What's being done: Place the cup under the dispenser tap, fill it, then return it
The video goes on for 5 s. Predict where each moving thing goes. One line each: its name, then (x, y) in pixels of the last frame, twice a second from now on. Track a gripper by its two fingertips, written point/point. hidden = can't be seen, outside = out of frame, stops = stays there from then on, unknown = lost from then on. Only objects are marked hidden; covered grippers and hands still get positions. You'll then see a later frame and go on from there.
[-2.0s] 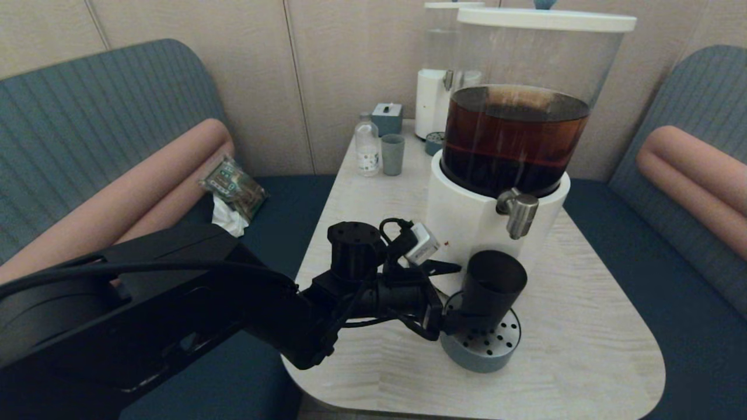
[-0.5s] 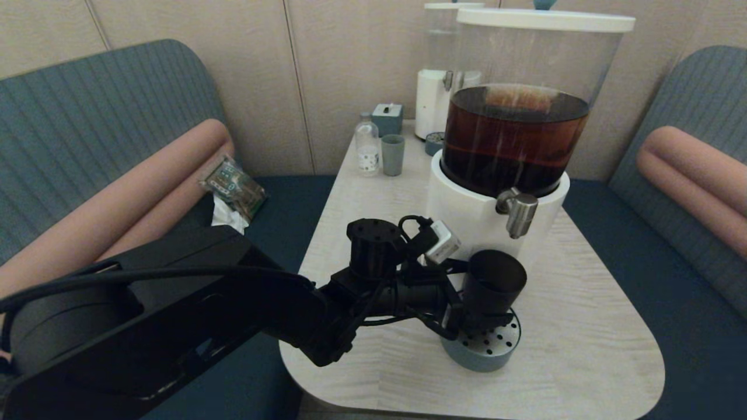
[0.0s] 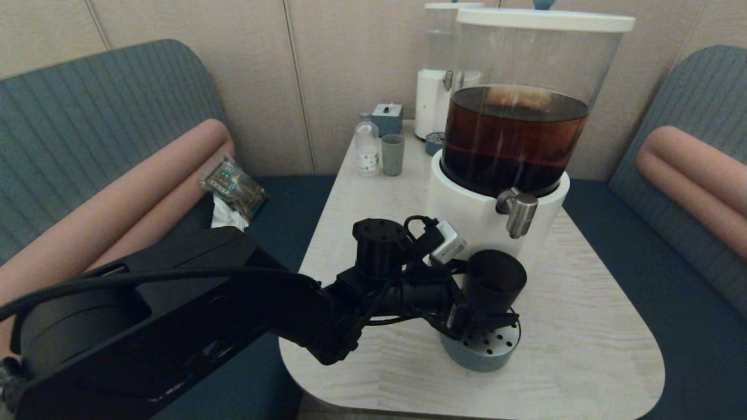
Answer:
dark plastic cup: (489, 293) (489, 293) (487, 291) (486, 290) (483, 294) (468, 292) (440, 266) (393, 230) (344, 195) (347, 203) (350, 217)
black robot gripper: (487, 266)/(518, 317) (490, 266)/(521, 317) (492, 269)/(517, 309) (494, 273)/(513, 302) (491, 276)/(509, 304) (477, 274)/(494, 301) (450, 249)/(466, 273) (399, 215)/(419, 232) (345, 183)/(369, 194) (346, 191)/(370, 200) (347, 206)/(370, 216)

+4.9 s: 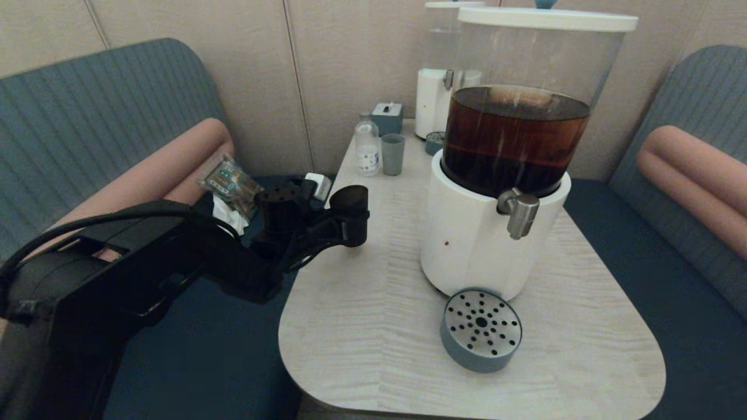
black robot gripper: (347, 205)/(370, 215) (348, 214)/(370, 222) (348, 215)/(370, 223) (346, 217)/(369, 225) (345, 219)/(369, 227) (343, 218)/(372, 228) (338, 217)/(376, 229) (308, 196)/(344, 206) (277, 175)/(312, 183) (242, 156)/(275, 163) (141, 173)/(163, 181)

